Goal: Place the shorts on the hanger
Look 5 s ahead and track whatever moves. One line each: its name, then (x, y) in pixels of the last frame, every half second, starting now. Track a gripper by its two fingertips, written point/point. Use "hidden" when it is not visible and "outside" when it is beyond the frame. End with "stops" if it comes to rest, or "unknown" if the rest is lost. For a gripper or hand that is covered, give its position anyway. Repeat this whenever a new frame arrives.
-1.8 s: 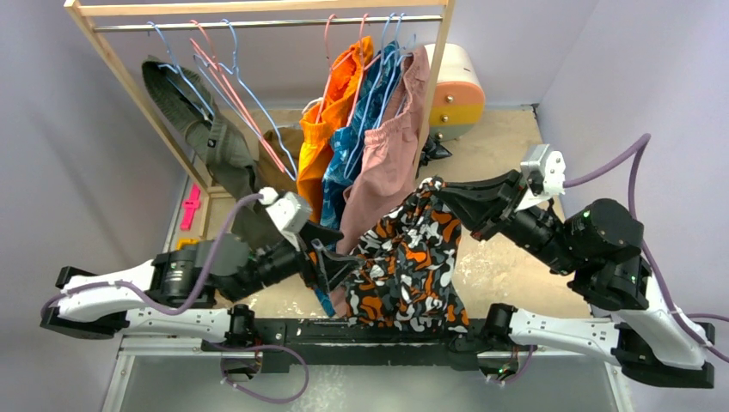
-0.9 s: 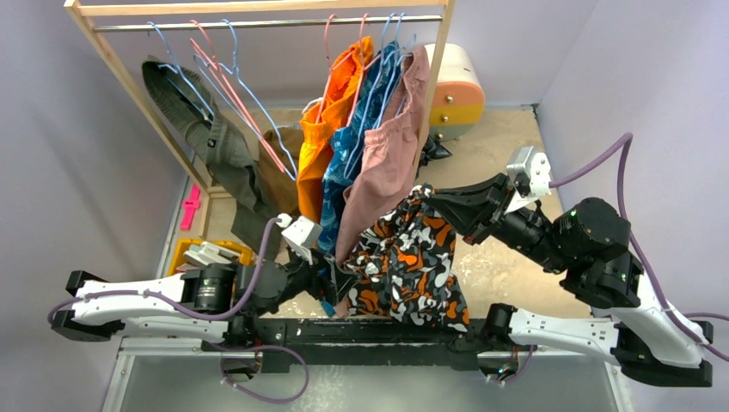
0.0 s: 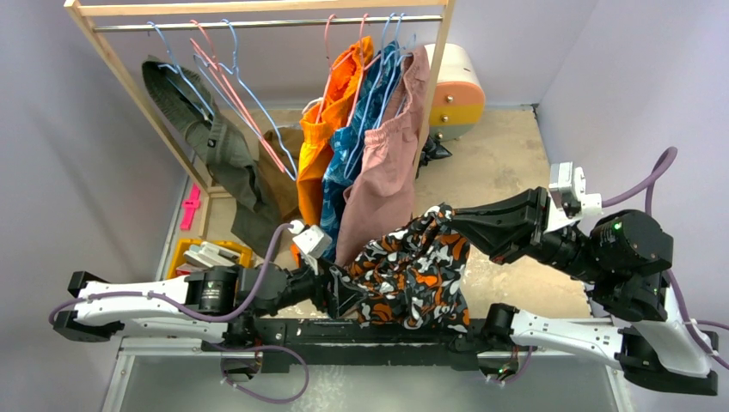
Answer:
orange camouflage shorts: (412, 274) (403, 264) (348, 211) (383, 216) (390, 213) (371, 271) (369, 277) (366, 280) stops
robot's left gripper: (350, 272)/(367, 292) (366, 286)/(366, 286) (251, 166)/(251, 166) (311, 177)/(311, 178) (296, 162)/(296, 162) (347, 236)/(347, 236) (332, 239)/(332, 239) (331, 245)/(332, 246) (325, 241)/(325, 241) stops
robot's right gripper: (440, 213)/(440, 213) (439, 212)/(439, 212) (493, 135)/(493, 135) (486, 141)/(486, 141) (519, 132)/(519, 132) (428, 198)/(428, 198) (428, 225)/(428, 225) (414, 237)/(434, 230) (380, 266)/(398, 251) (372, 288)/(390, 273) (384, 286)/(399, 277)

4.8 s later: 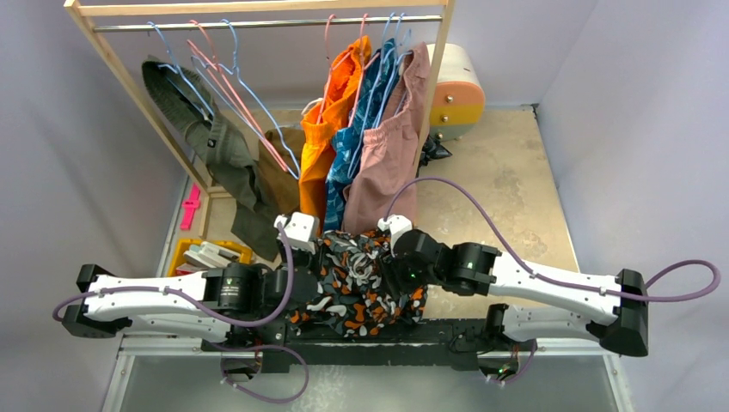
robot's left gripper: (325, 240)/(325, 240) (320, 239)/(320, 239) (304, 223)/(304, 223) (323, 241)/(323, 242) (327, 246)/(327, 246) (327, 245)/(327, 245) (324, 244)/(324, 244) (322, 244)/(322, 244) (317, 243)/(318, 243) (311, 243)/(311, 243) (312, 239)/(313, 240)
robot's right gripper: (381, 287)/(395, 278) (396, 276)/(396, 276) (426, 186)/(426, 186) (418, 230)/(418, 230) (408, 225)/(426, 221) (393, 265)/(410, 251) (392, 279)/(414, 260) (396, 283)/(416, 267) (398, 284)/(415, 270) (404, 281)/(407, 278) (385, 225)/(385, 225)

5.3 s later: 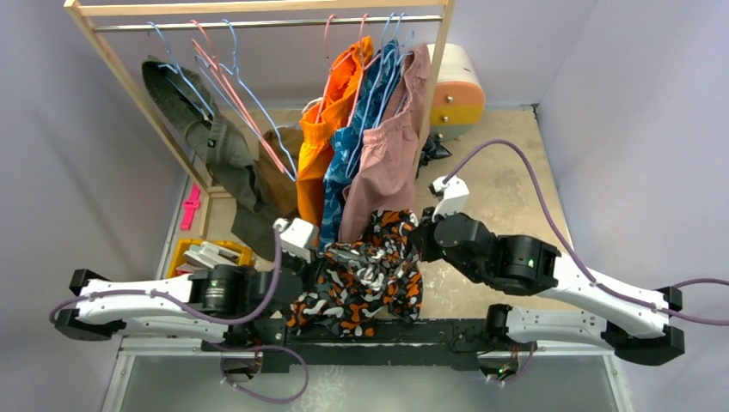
orange camouflage shorts: (360, 280) (361, 282) (361, 282) (361, 282) (361, 282) (361, 282) (362, 283) (362, 283) (362, 283) (363, 282) (364, 242)
robot's left gripper: (328, 256)/(328, 256) (334, 266)/(354, 277) (328, 262)/(351, 271) (320, 273)/(340, 273) (315, 257)/(339, 254) (321, 267)/(342, 266) (329, 277)/(348, 278) (326, 283)/(347, 286) (328, 288)/(341, 291) (329, 285)/(329, 285) (305, 186)/(305, 186)
robot's right gripper: (410, 233)/(410, 233) (414, 243)/(414, 243) (416, 245)/(416, 245) (414, 244)/(414, 244) (414, 244)/(414, 244) (415, 247)/(415, 247) (415, 248)/(415, 248) (416, 248)/(416, 248) (416, 248)/(416, 248) (422, 243)/(422, 243) (451, 174)/(451, 174)

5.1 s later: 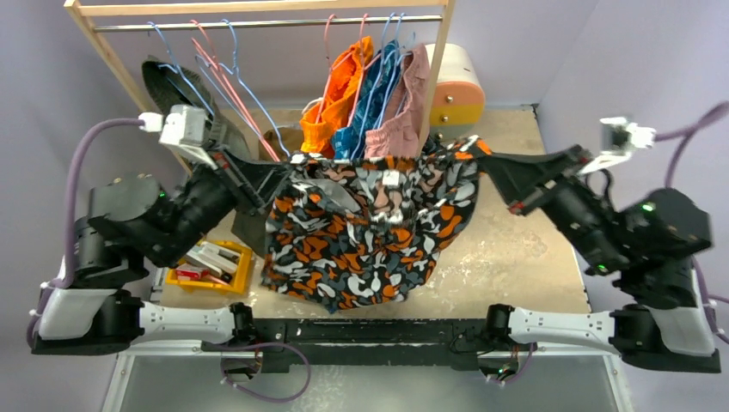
orange camouflage shorts: (364, 226) (355, 187) (369, 219) (378, 254) (369, 279) (369, 280) (369, 279) (369, 287) (377, 283) (382, 288) (374, 289)
robot's left gripper: (289, 164)/(289, 164) (263, 95)/(263, 95) (254, 118)/(254, 118) (311, 189)/(311, 189) (321, 210)/(321, 210) (311, 219)/(311, 219) (315, 232)/(315, 232) (322, 253)/(322, 253) (342, 238)/(342, 238) (367, 297)/(367, 297) (356, 283)/(356, 283)
robot's right gripper: (476, 153)/(476, 153) (475, 89)/(475, 89) (452, 122)/(452, 122) (445, 180)/(445, 180) (413, 209)/(413, 209) (433, 204)/(433, 204) (428, 211)/(428, 211) (427, 237)/(427, 237) (456, 207)/(456, 207) (450, 220)/(450, 220) (425, 243)/(425, 243)

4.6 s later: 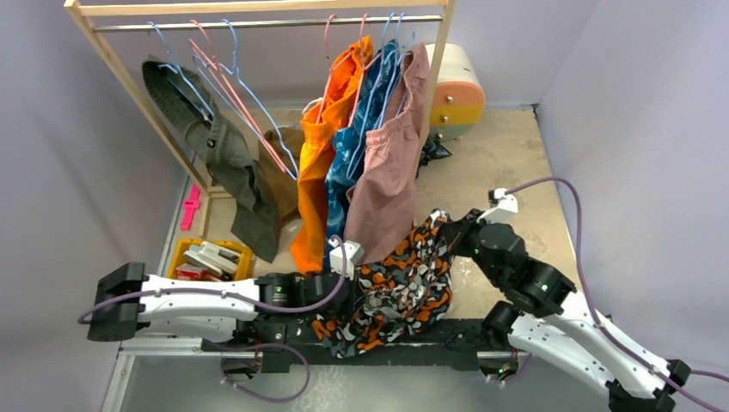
orange camouflage shorts: (384, 290) (370, 288) (357, 276) (359, 267) (356, 285) stops
light blue wire hanger: (246, 102) (246, 102) (243, 103) (232, 107) (235, 104) (242, 104) stops
robot's left gripper: (370, 297)/(370, 297) (346, 273)/(346, 273) (325, 241)/(325, 241) (313, 223)/(313, 223) (324, 252)/(327, 252) (318, 251)/(336, 253) (306, 237)/(324, 243) (260, 183)/(283, 185) (242, 133)/(269, 129) (231, 118)/(256, 109) (250, 109)/(279, 99)
robot's right gripper: (441, 225)/(441, 225) (419, 246)/(419, 246) (410, 231)/(410, 231) (440, 192)/(440, 192) (428, 235)/(430, 235) (417, 224)/(441, 225) (403, 200)/(425, 190) (350, 168)/(370, 152) (357, 169)/(376, 151) (368, 173)/(387, 156) (375, 180)/(396, 162)

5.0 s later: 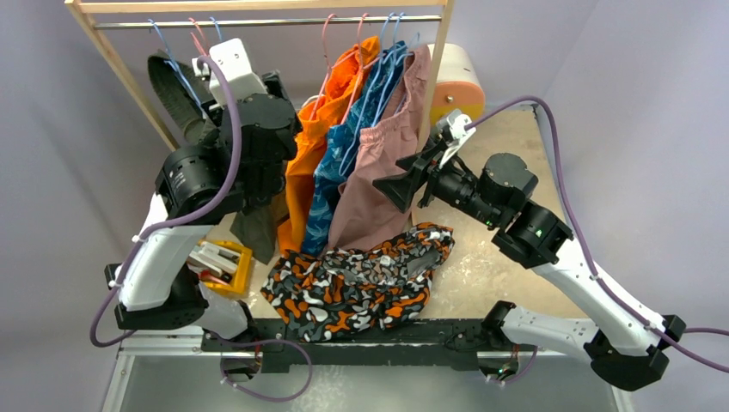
light blue wire hanger: (241, 104) (241, 104) (241, 104) (249, 102) (258, 101) (255, 101) (245, 103) (244, 103) (246, 102) (244, 105) (248, 114)
robot's left gripper: (249, 108)/(277, 99) (228, 108)/(255, 97) (243, 106)/(261, 100) (251, 102)/(253, 102) (256, 98)/(256, 98) (267, 98)/(267, 98) (247, 94)/(247, 94) stops

